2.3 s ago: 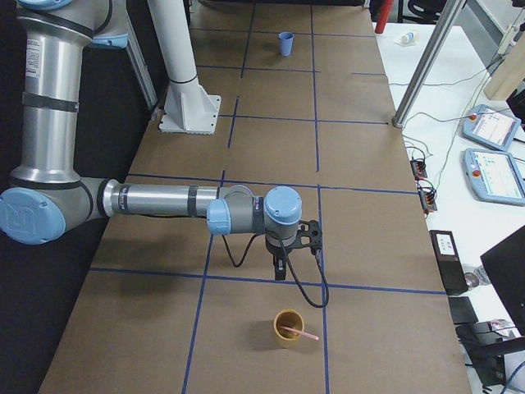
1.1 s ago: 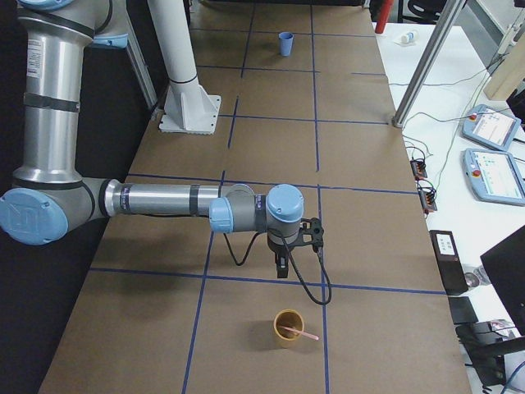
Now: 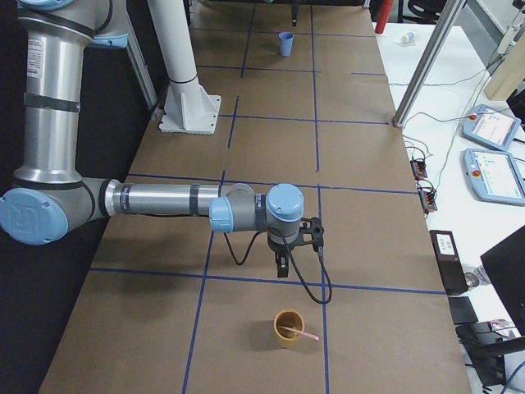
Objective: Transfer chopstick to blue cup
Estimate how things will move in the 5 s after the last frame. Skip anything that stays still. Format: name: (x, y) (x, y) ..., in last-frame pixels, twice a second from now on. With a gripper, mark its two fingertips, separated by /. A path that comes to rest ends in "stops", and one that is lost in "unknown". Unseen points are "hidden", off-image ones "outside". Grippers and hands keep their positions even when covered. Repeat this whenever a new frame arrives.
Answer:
blue cup: (285, 43) (285, 43) (287, 44) (290, 45) (293, 45) (292, 54) (283, 81) (275, 105) stops
robot's left gripper: (297, 23)/(296, 28) (291, 32)/(290, 38) (289, 38)/(288, 44) (288, 42)/(288, 43) (292, 42)/(291, 43) (292, 60)/(292, 60) (281, 92)/(281, 92) (274, 102)/(274, 102) (273, 104)/(273, 105) (274, 94)/(275, 102) (283, 56)/(281, 66)

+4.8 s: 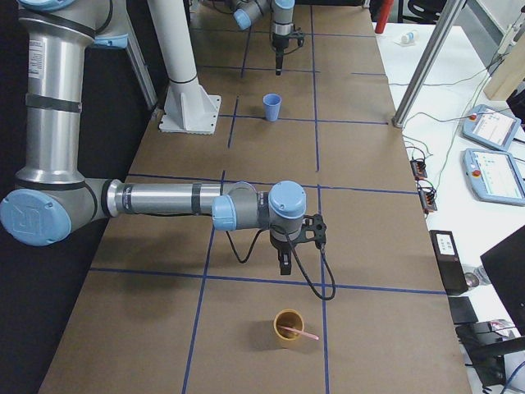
pink chopstick: (299, 332) (299, 332) (299, 332) (299, 332) (299, 332) (299, 332) (299, 332) (304, 324) (314, 301) (325, 279) (326, 216)
robot's left gripper: (279, 70)/(278, 80) (293, 36)/(290, 45) (304, 6)/(300, 14) outside/(301, 1) stops
robot's right gripper: (282, 241)/(284, 269) (281, 243)/(284, 270) (278, 250)/(280, 278) (281, 270)/(278, 301) (307, 302)/(300, 335) (317, 320)/(310, 352) (315, 334)/(312, 344) (325, 324)/(324, 327) (338, 312)/(337, 315) (344, 282)/(344, 286) (341, 195)/(341, 198)

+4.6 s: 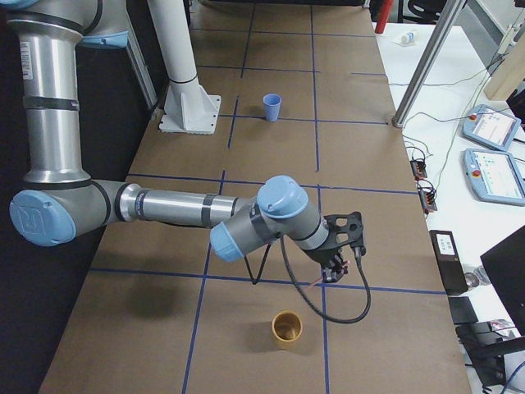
pink chopstick: (326, 277) (326, 209) (322, 151) (310, 109) (301, 96) (293, 96) (286, 95) (282, 97) stops
robot's right gripper: (344, 274)/(345, 278) (339, 189)/(339, 191) (327, 146)/(327, 148) (313, 102)/(313, 104) (304, 81)/(304, 83) (298, 85)/(298, 86) (294, 91)/(294, 92) (292, 91)/(292, 95) (295, 85)/(292, 98) (310, 98)/(310, 113) (322, 135)/(328, 152)

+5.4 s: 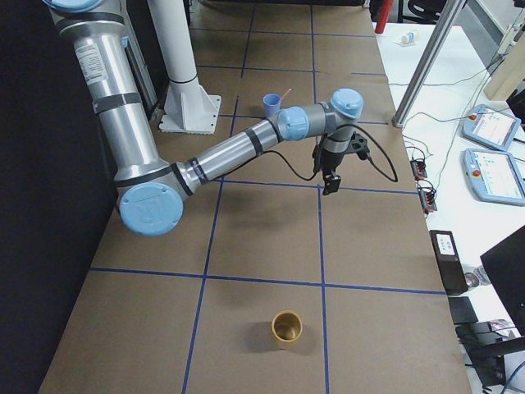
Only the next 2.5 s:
robot's right gripper: (315, 176)/(325, 198) (286, 231)/(293, 257) (275, 245)/(280, 272) stops

